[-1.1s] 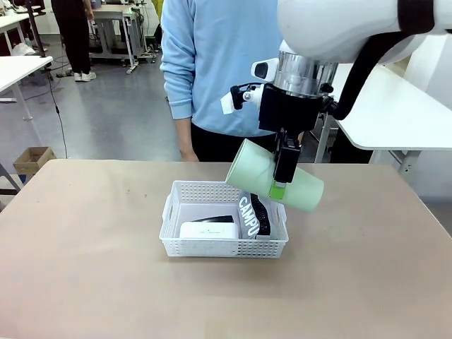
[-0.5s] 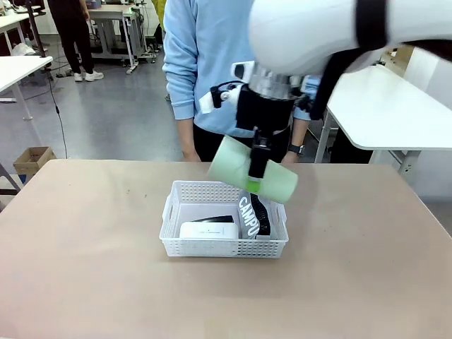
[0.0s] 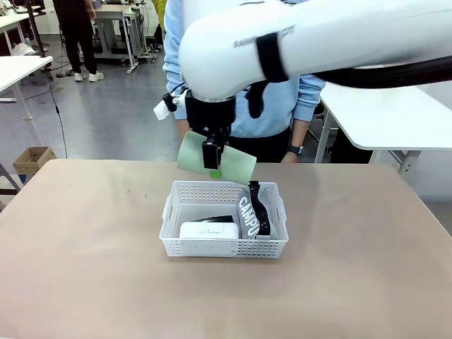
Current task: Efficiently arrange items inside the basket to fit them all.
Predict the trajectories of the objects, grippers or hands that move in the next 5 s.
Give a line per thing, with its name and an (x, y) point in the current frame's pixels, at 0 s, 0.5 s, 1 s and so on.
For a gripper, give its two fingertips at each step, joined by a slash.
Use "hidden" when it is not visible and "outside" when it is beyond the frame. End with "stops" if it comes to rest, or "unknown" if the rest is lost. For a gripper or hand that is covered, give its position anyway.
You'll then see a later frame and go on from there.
pale green cup: (215, 158) (203, 176) (203, 178) (203, 195) (210, 194) (213, 192) (211, 193) (210, 192) (210, 193) stops
robot's right gripper: (225, 156)/(216, 176) (214, 171)/(207, 191) (213, 173)/(206, 192) (210, 190)/(204, 210) (218, 188)/(212, 209) (221, 185)/(216, 206) (218, 186)/(214, 207) (217, 185)/(213, 207) (218, 182)/(213, 206) (217, 181)/(212, 205) (222, 178)/(215, 201)

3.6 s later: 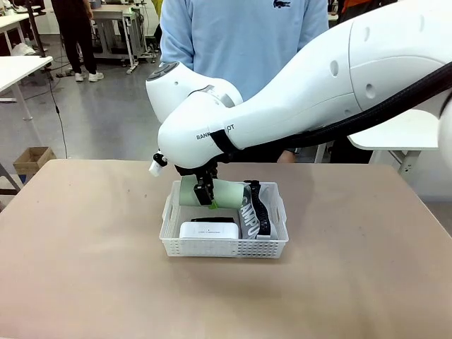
pale green cup: (210, 192) (210, 193) (209, 195) (209, 196) (208, 197) (208, 198) stops
robot's right gripper: (217, 183)/(213, 206) (218, 182)/(213, 206) (217, 181)/(212, 205) (229, 176)/(221, 199) (241, 173)/(231, 192) (241, 173)/(231, 192) (247, 172)/(234, 189) (300, 144)/(294, 141) (402, 161)/(409, 133) (405, 169)/(412, 138) (406, 167)/(414, 136)

